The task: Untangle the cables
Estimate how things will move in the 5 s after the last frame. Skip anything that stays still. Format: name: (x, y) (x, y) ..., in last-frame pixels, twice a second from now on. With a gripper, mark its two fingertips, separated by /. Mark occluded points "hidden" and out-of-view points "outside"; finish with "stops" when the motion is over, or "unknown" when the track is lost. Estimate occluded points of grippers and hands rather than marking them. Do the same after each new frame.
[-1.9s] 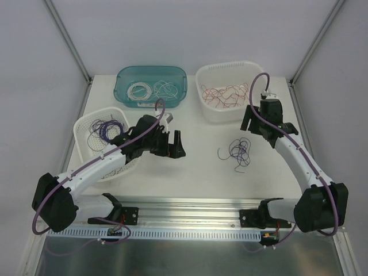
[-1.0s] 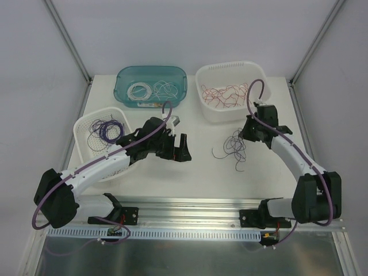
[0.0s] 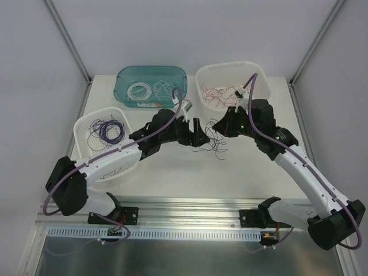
long purple cable: (212, 140) (206, 144) (197, 143) (188, 143) (180, 140) (179, 136) (171, 135) (137, 121) (101, 108) (116, 127) (118, 143)
short purple cable: (214, 139) (209, 141) (208, 152) (208, 163) (204, 170) (202, 170) (203, 167) (220, 162) (237, 158) (231, 162) (228, 163)
robot's left gripper: (196, 135)/(209, 139) (202, 132)/(203, 132) (170, 122)/(171, 122) (148, 104)/(148, 104) (159, 104)/(159, 104) (158, 100)/(159, 101) (143, 97)/(143, 97) (101, 89)/(101, 89) (83, 67)/(83, 67) (73, 69)/(74, 69) (78, 100)/(78, 100)
robot's right gripper: (214, 127)/(214, 127) (217, 128)/(217, 128) (245, 139)/(245, 139) (251, 152)/(256, 153) (227, 144)/(241, 144) (204, 151)/(214, 150) (212, 150)/(212, 150) (260, 143)/(260, 143) (253, 146)/(253, 146) (245, 150)/(245, 150) (241, 150)/(241, 150)

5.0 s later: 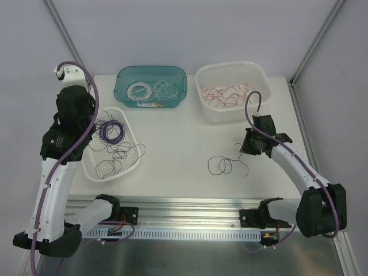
long purple cable: (118, 143) (118, 151) stops
short purple cable: (228, 163) (226, 163) (223, 150) (210, 151) (202, 152) (189, 144) (134, 138) (117, 153) stops
robot's left gripper: (78, 101)/(78, 100) (103, 147)/(112, 145) (118, 135)/(139, 132) (171, 131)/(186, 140) (205, 146)/(212, 153) (195, 135)/(196, 135) (127, 123)/(127, 123) (99, 148)/(116, 140) (93, 145)/(115, 137) (80, 162)/(105, 155) (78, 191)/(101, 183)
robot's right gripper: (241, 150)/(241, 150) (238, 151)/(238, 151) (229, 133)/(229, 133) (216, 129)/(216, 129) (212, 130)/(212, 130) (213, 132)/(226, 129) (226, 133)/(246, 127) (230, 134)/(251, 128) (237, 135)/(259, 132) (274, 150)/(299, 151) (297, 178)/(323, 179)

